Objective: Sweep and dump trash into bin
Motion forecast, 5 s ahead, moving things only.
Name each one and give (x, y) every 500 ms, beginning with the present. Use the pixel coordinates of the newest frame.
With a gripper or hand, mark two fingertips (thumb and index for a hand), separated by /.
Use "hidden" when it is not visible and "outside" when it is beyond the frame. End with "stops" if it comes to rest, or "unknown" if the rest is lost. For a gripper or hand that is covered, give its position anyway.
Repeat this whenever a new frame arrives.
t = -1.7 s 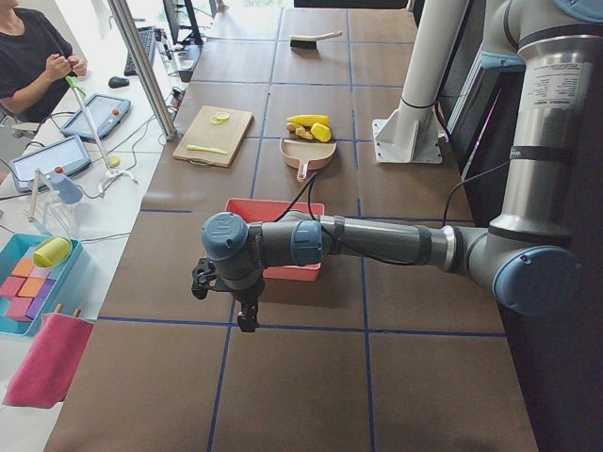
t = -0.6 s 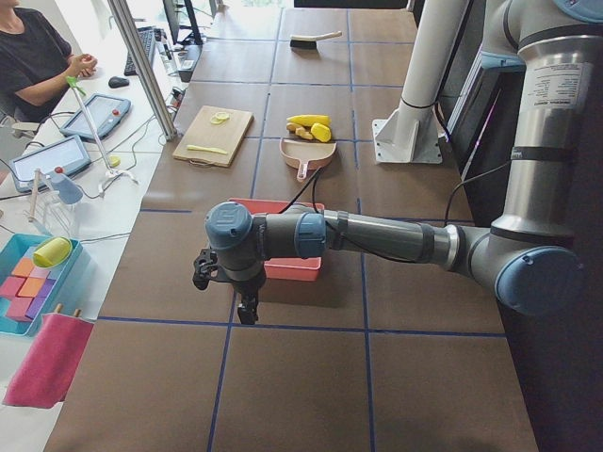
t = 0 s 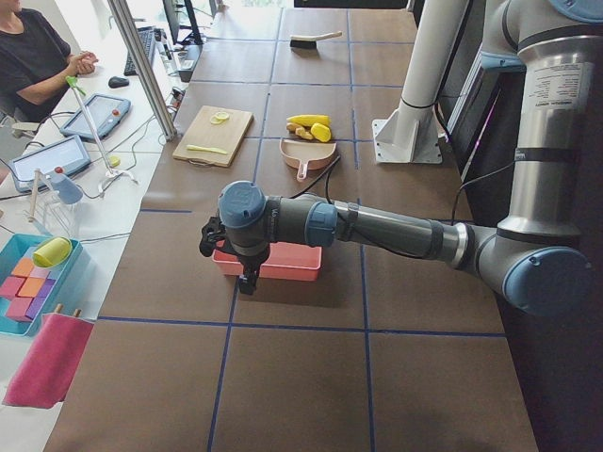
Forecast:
hand on the left: (88, 54)/(96, 59) (90, 56)/(99, 62) (93, 59)/(101, 64) (94, 55)/(103, 61) (96, 50)/(104, 55) (98, 46)/(107, 51) (102, 47)/(111, 52) stops
hand on the right: (89, 54)/(95, 61) (91, 57)/(96, 65) (93, 60)/(98, 69) (94, 55)/(101, 63) (95, 48)/(104, 54) (97, 44)/(108, 49) (102, 46)/(112, 53) (108, 47)/(117, 56) (112, 49)/(120, 60) stops
robot's left gripper: (253, 289)/(263, 257) (254, 246)/(270, 219) (242, 200)/(264, 182) (256, 176)/(281, 167) (272, 171)/(296, 164) (276, 163)/(300, 159) (278, 159)/(302, 156) (282, 156)/(305, 153) (288, 151)/(312, 149) (291, 157)/(315, 157) (296, 164)/(319, 165)
robot's right gripper: (306, 6)/outside (308, 14)/(307, 7) (313, 23)/(313, 16) (319, 23)/(320, 17) (325, 28)/(328, 20) (331, 33)/(333, 24) (333, 37)/(335, 28) (333, 40)/(335, 32) (332, 42)/(334, 37) (331, 41)/(332, 39) (331, 43)/(331, 41)

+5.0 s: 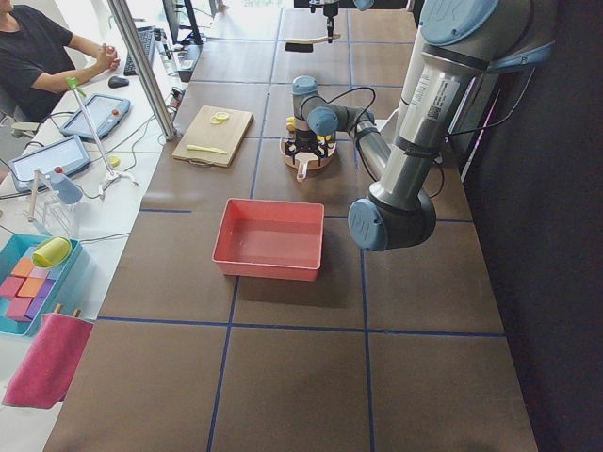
hand brush with black bristles: (308, 43) (309, 52) (311, 62) (312, 71) (312, 80) (317, 87) (322, 94) (326, 100) (330, 105) stops
robot's left gripper: (296, 164)/(319, 165) (294, 167)/(317, 169) (296, 170)/(318, 172) (297, 173)/(317, 175) (298, 175)/(312, 176) (300, 174)/(308, 175) (299, 173)/(307, 175) (299, 173)/(307, 174) (297, 170)/(305, 171) stops
robot's right gripper: (331, 43)/(331, 41) (330, 46)/(330, 44) (335, 56)/(334, 55) (338, 68)/(337, 66) (338, 78)/(337, 76) (343, 86)/(342, 84) (345, 93)/(344, 91) (350, 98)/(349, 95) (353, 103)/(352, 100) (352, 107)/(351, 104) (352, 109)/(351, 106)

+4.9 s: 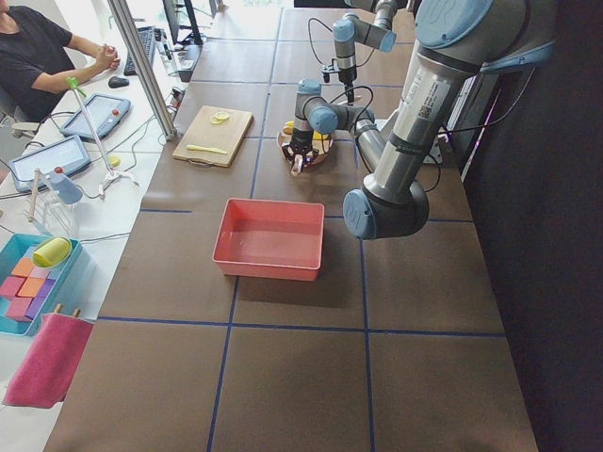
beige dustpan: (304, 151) (304, 148) (304, 146) (304, 144) (304, 141) (300, 135) (285, 126) (271, 138) (257, 153) (252, 185) (247, 218)
hand brush with black bristles: (328, 109) (326, 109) (324, 109) (319, 106) (312, 96) (308, 83) (309, 70) (304, 62) (297, 54) (297, 51) (298, 49)
yellow toy corn cob: (307, 124) (307, 126) (307, 128) (307, 129) (307, 127) (303, 122) (288, 112) (275, 123) (261, 137) (256, 169) (252, 202)
yellow toy potato: (320, 134) (320, 136) (320, 137) (320, 138) (319, 137) (318, 136) hidden hidden (253, 151) (249, 181) (245, 214)
tan toy ginger root: (296, 133) (295, 134) (294, 135) (293, 135) (292, 133) (288, 129) (274, 121) (260, 128) (245, 138) (241, 168) (238, 199)
robot's left gripper: (294, 170)/(302, 171) (294, 167)/(302, 169) (296, 165)/(303, 166) (296, 164)/(304, 166) (296, 164)/(303, 165) (297, 160)/(304, 161) (288, 153)/(296, 152) (275, 153)/(284, 152) (269, 178)/(278, 175) (263, 225)/(274, 223) (259, 258)/(271, 257)
robot's right gripper: (352, 108)/(351, 105) (351, 112)/(350, 109) (350, 116)/(349, 113) (347, 113)/(346, 110) (339, 94)/(339, 91) (335, 82)/(336, 79) (335, 71)/(335, 68) (330, 67)/(331, 64) (322, 59)/(323, 57) (321, 53)/(322, 50) (321, 53)/(322, 50)

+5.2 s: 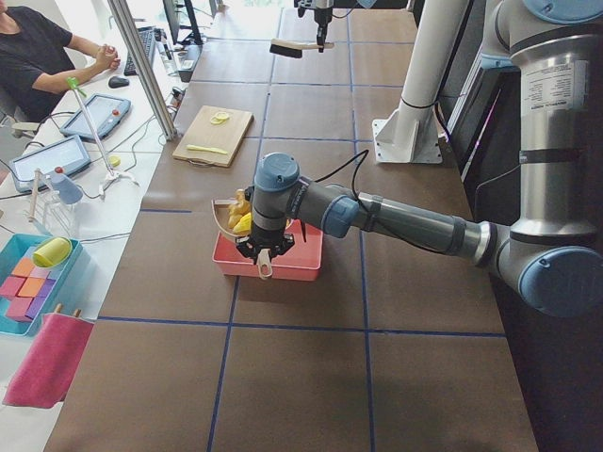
beige dustpan: (245, 229) (250, 245) (256, 255) (263, 253) (261, 228) (257, 201) (273, 175) (295, 157) (309, 153) stops
hand brush with black bristles: (298, 48) (298, 48) (298, 48) (298, 48) (298, 48) (298, 47) (298, 44) (299, 40) (302, 35) (306, 35) (309, 36)
yellow toy corn cob: (251, 213) (266, 231) (277, 239) (278, 222) stops
yellow toy potato: (244, 224) (265, 245) (283, 256) (295, 246) (302, 242) (308, 238) stops
tan toy ginger root: (237, 209) hidden hidden hidden hidden (294, 240) stops
robot's left gripper: (256, 263)/(268, 262) (240, 280)/(253, 283) (235, 280)/(247, 285) (231, 267)/(241, 273) (228, 263)/(238, 270) (234, 230)/(245, 234) (255, 195)/(265, 197) (286, 176)/(295, 177) (300, 174)/(308, 174) stops
robot's right gripper: (321, 53)/(322, 49) (322, 53)/(323, 50) (322, 53)/(323, 50) (322, 53)/(323, 50) (322, 53)/(323, 50) (322, 52)/(323, 49) (321, 51)/(322, 48) (323, 43)/(324, 39) (326, 34)/(326, 31) (329, 31)/(329, 27) (334, 36)/(334, 33)

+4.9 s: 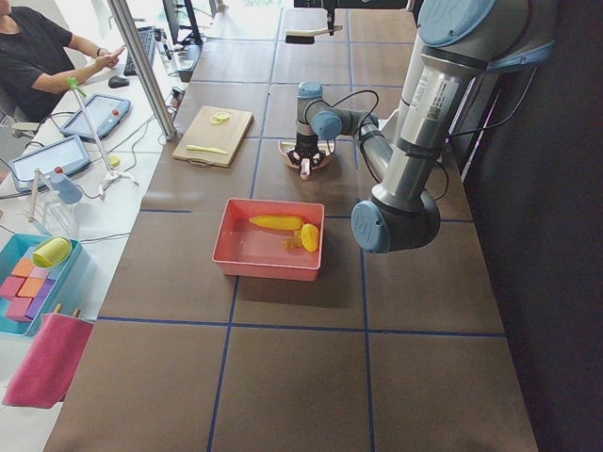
hand brush with black bristles: (309, 35) (310, 39) (311, 42) (310, 45) (309, 47) stops
robot's left gripper: (301, 173)/(310, 174) (301, 174)/(311, 175) (300, 173)/(313, 174) (285, 161)/(309, 164) (264, 158)/(289, 163) (257, 164)/(283, 170) (255, 168)/(281, 173) (243, 184)/(271, 188) (232, 239)/(263, 232) (225, 295)/(249, 271) (246, 312)/(252, 279)
robot's right gripper: (332, 35)/(332, 32) (334, 39)/(334, 37) (333, 42)/(333, 39) (333, 43)/(333, 40) (331, 47)/(331, 44) (332, 48)/(332, 46) (333, 50)/(333, 47) (331, 49)/(331, 42) (323, 36)/(324, 28) (321, 20)/(322, 12) (318, 9)/(318, 1)

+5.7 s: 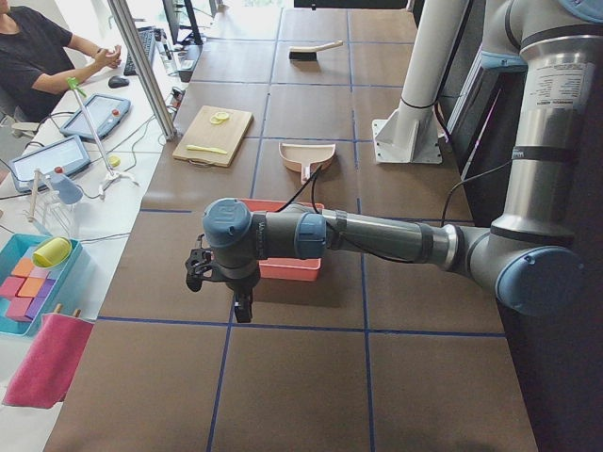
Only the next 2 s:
robot's left gripper: (250, 316)/(252, 282) (260, 321)/(261, 287) (265, 324)/(268, 290) stops

